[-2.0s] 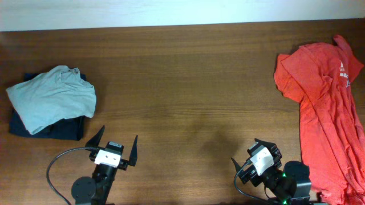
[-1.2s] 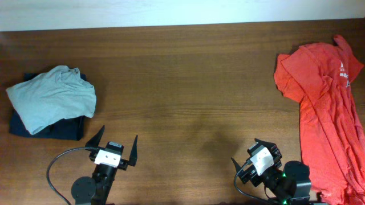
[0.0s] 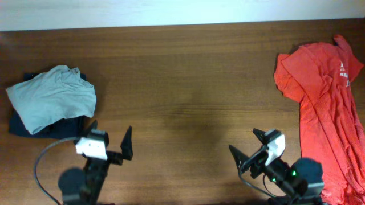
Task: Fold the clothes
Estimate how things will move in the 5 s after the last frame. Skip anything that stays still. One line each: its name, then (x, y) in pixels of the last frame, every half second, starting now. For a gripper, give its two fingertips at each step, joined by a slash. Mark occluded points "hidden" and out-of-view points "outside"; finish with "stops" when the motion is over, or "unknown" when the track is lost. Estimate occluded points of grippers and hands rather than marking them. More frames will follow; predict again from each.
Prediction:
robot's left gripper: (96, 122)/(128, 126) (94, 82)/(123, 82) (105, 90)/(131, 90) stops
robot's right gripper: (231, 145)/(254, 130) (229, 111)/(252, 107) (304, 71)/(324, 88) (316, 77)/(328, 94) (320, 83)/(323, 87) (311, 54)/(317, 62) (329, 78)/(340, 91) (322, 74)/(330, 85) (320, 78)/(330, 90) (319, 80)/(324, 86) (316, 77)/(316, 77)

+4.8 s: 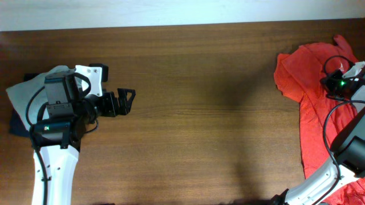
red soccer T-shirt with white lettering: (326, 115) (311, 114) (275, 117) (229, 122) (210, 126) (210, 126) (210, 126) (210, 126) (191, 122) (165, 118) (165, 118)
robot's left gripper: (106, 92)/(132, 92) (102, 83)/(129, 83) (66, 58)/(103, 57) (51, 65)/(90, 62) (83, 72)/(115, 71) (146, 86)/(167, 91) (173, 76)/(184, 81) (172, 85)/(181, 89) (160, 89)/(160, 89) (111, 86)/(114, 86) (104, 84)/(115, 82)
robot's right gripper: (321, 80)/(321, 80) (290, 57)/(290, 57) (186, 81)/(186, 81) (138, 149)/(144, 141) (199, 91)/(219, 86) (246, 88)/(268, 93) (248, 89)/(269, 94) (248, 89)/(269, 94) (249, 92)/(272, 97) (246, 122)/(265, 126) (239, 138)/(253, 142)

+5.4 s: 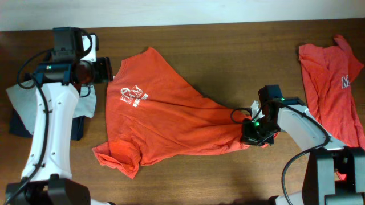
red soccer T-shirt with white lettering: (165, 118) (170, 115) (173, 112) (176, 111) (178, 110) (179, 92) (180, 74) (182, 81) (212, 87) (195, 98) (190, 104)
robot's left gripper: (92, 73)/(110, 70) (94, 88)/(112, 86) (107, 102)/(125, 101) (149, 133)/(163, 140) (149, 142)/(162, 148) (140, 123)/(140, 123) (71, 45)/(71, 45) (55, 47)/(55, 47) (97, 32)/(97, 32) (90, 33)/(90, 33) (60, 53)/(60, 53)
robot's right gripper: (241, 141)/(244, 142) (250, 97)/(251, 97) (256, 77)/(256, 77) (256, 74)/(256, 74) (256, 75)/(256, 75) (260, 74)/(260, 74) (305, 47)/(305, 47) (363, 46)/(364, 46) (348, 43)/(348, 43) (344, 36)/(345, 36) outside

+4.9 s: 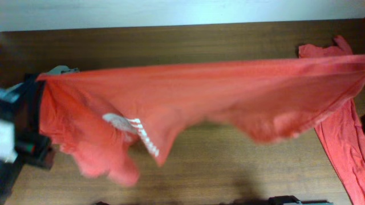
red soccer T-shirt with white lettering: (182, 106) (212, 100) (207, 108) (199, 117) (197, 121) (206, 119) (218, 115) stops
robot's left gripper: (44, 75)/(44, 75) (140, 7)/(141, 8) (100, 13)/(130, 28) (101, 25)/(129, 36) (98, 24)/(127, 36) (99, 27)/(126, 38) (119, 39)/(143, 49) (165, 64)/(179, 74) (167, 57)/(167, 57) (129, 22)/(154, 31) (144, 46)/(164, 55)
robot's right gripper: outside (318, 27)/(322, 27) (286, 38)/(315, 42) (264, 77)/(264, 77) (246, 90)/(246, 90) (280, 83)/(280, 83) (294, 70)/(301, 75) (270, 58)/(280, 64) (269, 59)/(279, 65) (269, 61)/(279, 67) (268, 62)/(280, 69)

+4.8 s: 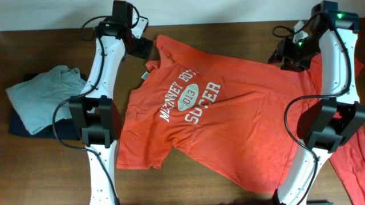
red soccer T-shirt with white lettering: (218, 113) (218, 113) (218, 112) (218, 112) (218, 112) (218, 112) (218, 112) (216, 112) (211, 112) (209, 111) (207, 109)
robot's left gripper: (130, 45)/(151, 52) (162, 58)/(173, 65) (144, 30)/(156, 34) (121, 53)/(136, 58) (73, 67)/(102, 71) (106, 148)/(128, 143) (118, 160)/(126, 157) (114, 141)/(114, 141) (99, 143)/(99, 143) (99, 145)/(99, 145) (98, 141)/(98, 141)
robot's right gripper: (268, 62)/(280, 68) (268, 63)/(280, 69) (268, 63)/(280, 69) (269, 74)/(283, 80) (291, 70)/(317, 77) (264, 118)/(285, 128) (260, 123)/(281, 132) (259, 126)/(281, 138) (273, 112)/(273, 112) (262, 92)/(262, 92) (262, 80)/(263, 81)

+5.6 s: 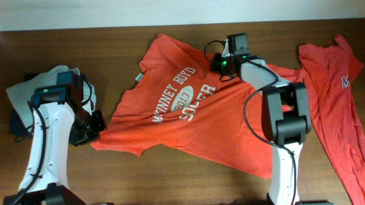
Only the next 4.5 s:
red soccer T-shirt with white lettering: (205, 108) (203, 104) (199, 104) stops
robot's right gripper: (210, 65)/(212, 66) (182, 60)/(183, 61) (228, 47)/(236, 53) (288, 78)/(307, 88) (269, 116)/(288, 127) (255, 150)/(273, 161) (266, 146)/(287, 160) (260, 162)/(272, 176) (260, 172)/(266, 180) (265, 172)/(267, 174)

